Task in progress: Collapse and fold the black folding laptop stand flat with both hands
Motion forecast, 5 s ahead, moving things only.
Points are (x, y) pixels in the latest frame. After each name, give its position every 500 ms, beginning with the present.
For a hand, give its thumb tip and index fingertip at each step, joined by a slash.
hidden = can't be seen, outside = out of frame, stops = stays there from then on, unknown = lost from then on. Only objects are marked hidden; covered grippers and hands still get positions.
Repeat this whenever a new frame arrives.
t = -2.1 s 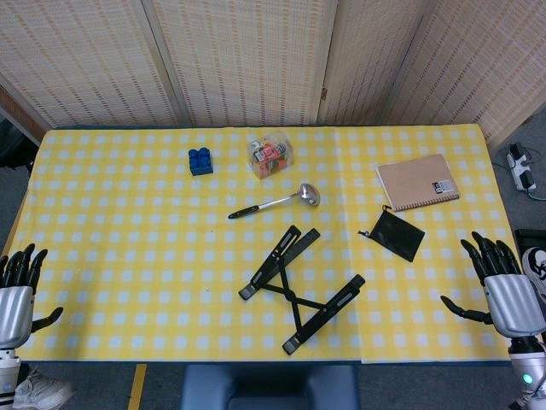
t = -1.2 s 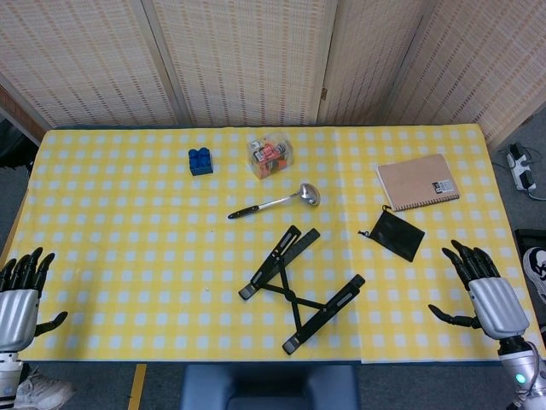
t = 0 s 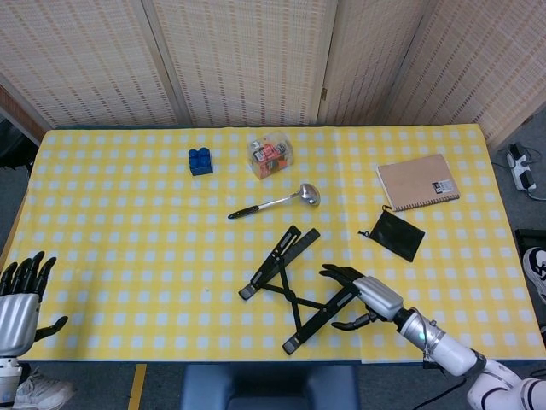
black folding laptop stand: (298, 289) (289, 284) (272, 272) (268, 272) (267, 273) (266, 273) stops
left robot hand: (67, 318)/(55, 258) (65, 317)/(53, 257) (66, 316)/(54, 255) (66, 317)/(54, 257) (67, 317)/(56, 258) (67, 319)/(57, 259) (69, 318)/(59, 258) (70, 319)/(61, 259) (69, 321)/(60, 262) (70, 322)/(62, 263) (75, 320)/(67, 261)
right robot hand: (332, 325)/(320, 272) (310, 308)/(290, 258) (282, 292)/(264, 239) (278, 318)/(252, 265) (280, 349)/(246, 294) (282, 358)/(245, 301) (295, 352)/(263, 294) (306, 346)/(278, 288) (299, 343)/(273, 291) (298, 342)/(269, 298) (298, 339)/(268, 298)

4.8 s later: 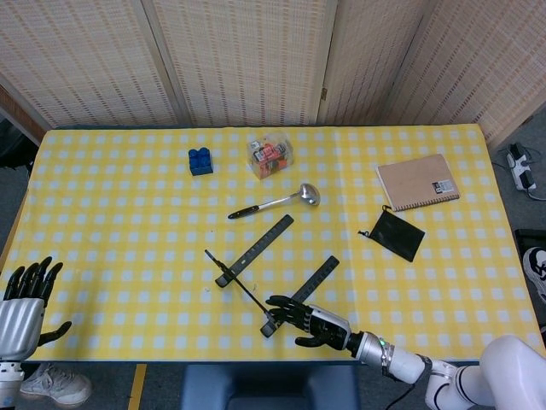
black folding laptop stand: (269, 277) (269, 277) (269, 277) (269, 277) (269, 277) (267, 277) (259, 278) (251, 280) stops
left robot hand: (71, 323)/(62, 263) (81, 316)/(73, 257) (125, 286)/(123, 236) (165, 264)/(177, 239) (190, 266)/(208, 249) (204, 265)/(225, 260) (193, 271)/(214, 274) (183, 284)/(207, 274) (186, 294)/(204, 279) (193, 292)/(207, 284) (198, 293)/(210, 287)
right robot hand: (295, 341)/(266, 302) (301, 337)/(271, 294) (320, 343)/(295, 287) (325, 340)/(305, 286) (327, 338)/(308, 285) (329, 337)/(310, 284) (328, 337)/(309, 284) (328, 338)/(307, 284) (325, 335)/(306, 275) (321, 317)/(307, 247) (322, 319)/(310, 251)

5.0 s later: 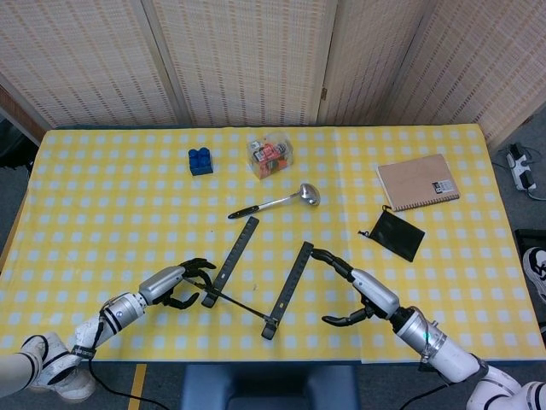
left robot hand: (198, 293)/(210, 287) (198, 292)/(206, 290) (193, 295)/(208, 278) (181, 298)/(198, 269) (164, 299)/(180, 268) (157, 299)/(173, 266) (151, 295)/(165, 261) (152, 288)/(168, 255) (162, 280)/(179, 242) (169, 278)/(189, 240) (167, 280)/(186, 242)
right robot hand: (322, 319)/(310, 251) (322, 319)/(311, 252) (322, 325)/(309, 262) (317, 340)/(300, 280) (285, 343)/(265, 285) (267, 331)/(250, 275) (282, 291)/(285, 233) (329, 274)/(332, 220) (321, 276)/(318, 254) (310, 275)/(304, 259) (296, 269)/(286, 252)

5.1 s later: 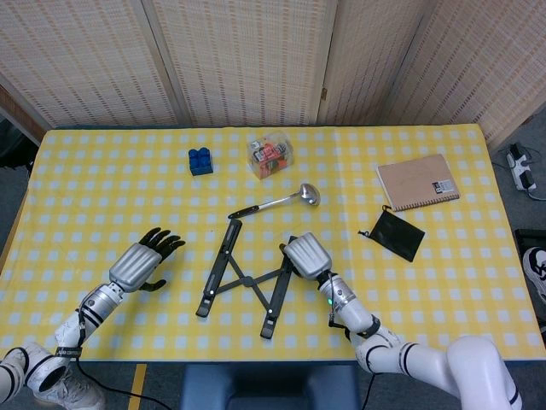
black folding laptop stand: (247, 278) (229, 282) (229, 282) (229, 282) (232, 283) (233, 284) (230, 285) (229, 287) stops
left robot hand: (165, 281)/(185, 243) (165, 271)/(184, 231) (176, 261)/(201, 220) (194, 263)/(219, 223) (200, 264)/(225, 225) (201, 266)/(225, 227) (201, 268)/(225, 229) (208, 275)/(235, 237) (212, 281)/(241, 244) (185, 265)/(205, 220) (167, 266)/(181, 217)
right robot hand: (293, 268)/(282, 250) (270, 272)/(258, 254) (272, 280)/(261, 261) (276, 290)/(262, 269) (275, 295)/(260, 274) (272, 299)/(257, 279) (264, 300)/(249, 279) (254, 299)/(238, 278) (247, 301)/(232, 281) (237, 306)/(211, 284) (230, 319)/(197, 303)

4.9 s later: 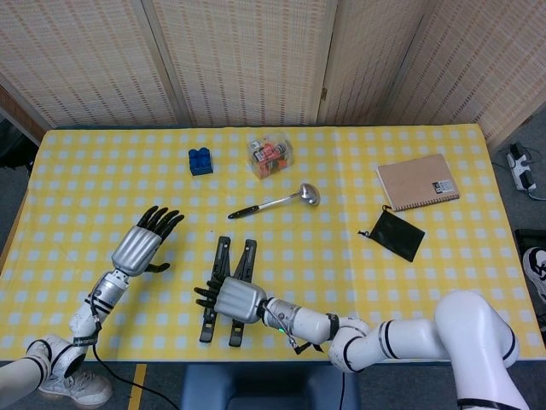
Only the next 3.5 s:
left robot hand: (169, 265)/(183, 216) (160, 269)/(173, 220) (158, 270)/(170, 222) (158, 271)/(170, 223) (160, 272)/(173, 222) (144, 271)/(152, 219) (116, 278)/(114, 223) (90, 289)/(80, 232)
right robot hand: (228, 318)/(196, 302) (240, 325)/(199, 307) (237, 323)/(198, 307) (234, 320)/(200, 305) (236, 318)/(202, 304) (277, 303)/(241, 273) (359, 296)/(336, 250) (436, 304)/(434, 249)

